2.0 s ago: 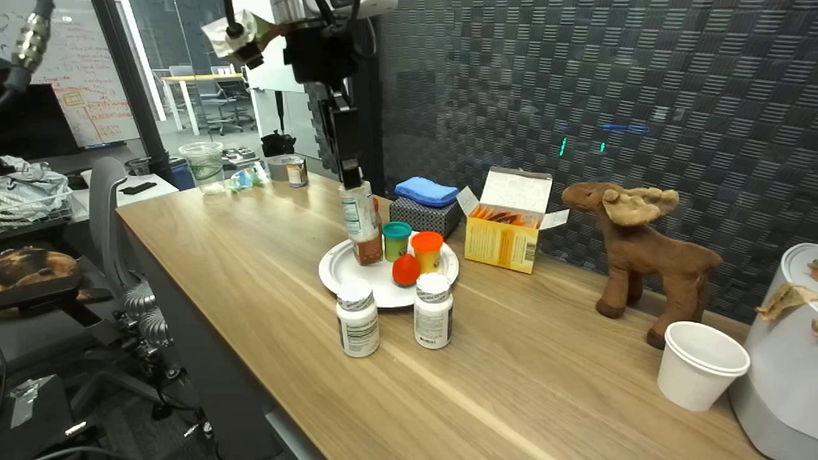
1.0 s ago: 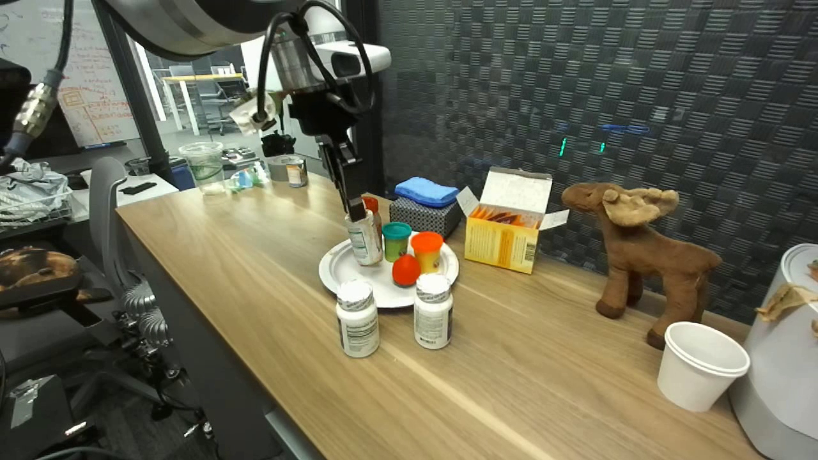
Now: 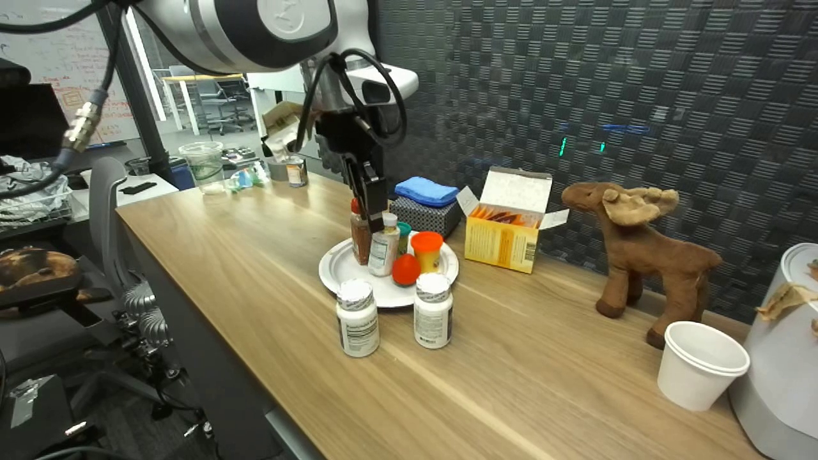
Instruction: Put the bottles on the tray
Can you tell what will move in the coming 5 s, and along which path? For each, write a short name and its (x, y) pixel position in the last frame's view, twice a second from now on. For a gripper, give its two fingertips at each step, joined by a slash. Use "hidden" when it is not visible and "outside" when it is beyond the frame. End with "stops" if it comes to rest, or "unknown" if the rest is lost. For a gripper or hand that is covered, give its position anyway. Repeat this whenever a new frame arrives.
white pill bottle: (433, 310) (433, 310) (433, 310) (433, 310) (433, 310) (433, 310) (432, 308) (422, 295) (398, 266) (375, 237) (362, 236)
gripper: (377, 230)/(368, 219) (390, 225)/(372, 200) (402, 214)/(386, 186) (397, 260)/(386, 225) (407, 286)/(396, 248) (422, 300)/(410, 260) (429, 303)/(421, 276) (424, 296)/(419, 276) (401, 224)/(394, 212) (367, 212)/(359, 204) (355, 230)/(345, 221)

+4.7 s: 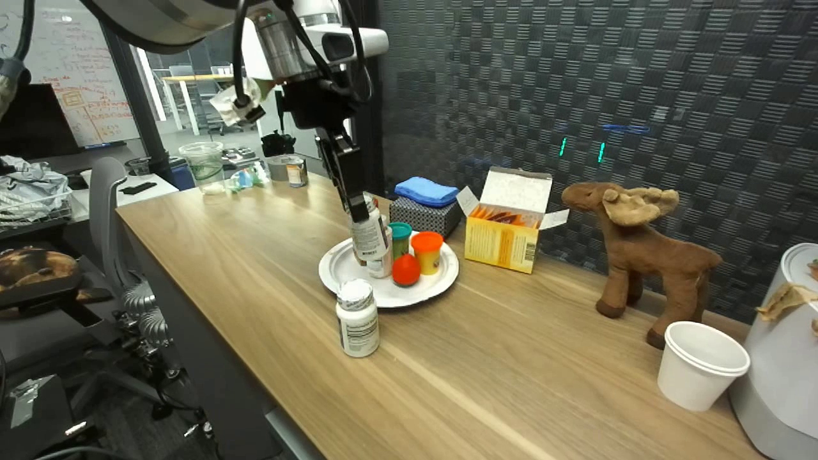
white pill bottle: (367, 227) (360, 240) (354, 253) stops
white pill bottle with barcode: (358, 318) (358, 318) (358, 318) (358, 318) (358, 318) (358, 318) (358, 318) (356, 317) (353, 311) (366, 275) (383, 227)
gripper: (362, 219)/(353, 210) (352, 236)/(341, 226) (349, 249)/(336, 236) (358, 243)/(337, 218) (323, 277)/(323, 236) (329, 297)/(336, 247) (340, 309)/(345, 258) (354, 315)/(357, 277) (345, 315)/(349, 290) (360, 258)/(361, 239) (379, 216)/(374, 202)

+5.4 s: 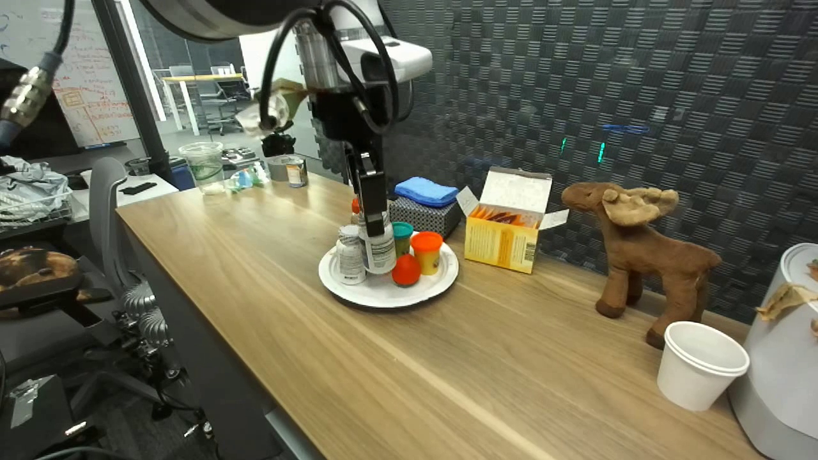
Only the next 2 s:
white pill bottle with barcode: (378, 241) (380, 258) (380, 265) stops
gripper: (376, 234)/(370, 220) (380, 249)/(372, 235) (381, 261)/(373, 246) (386, 255)/(368, 230) (349, 194)/(325, 179)

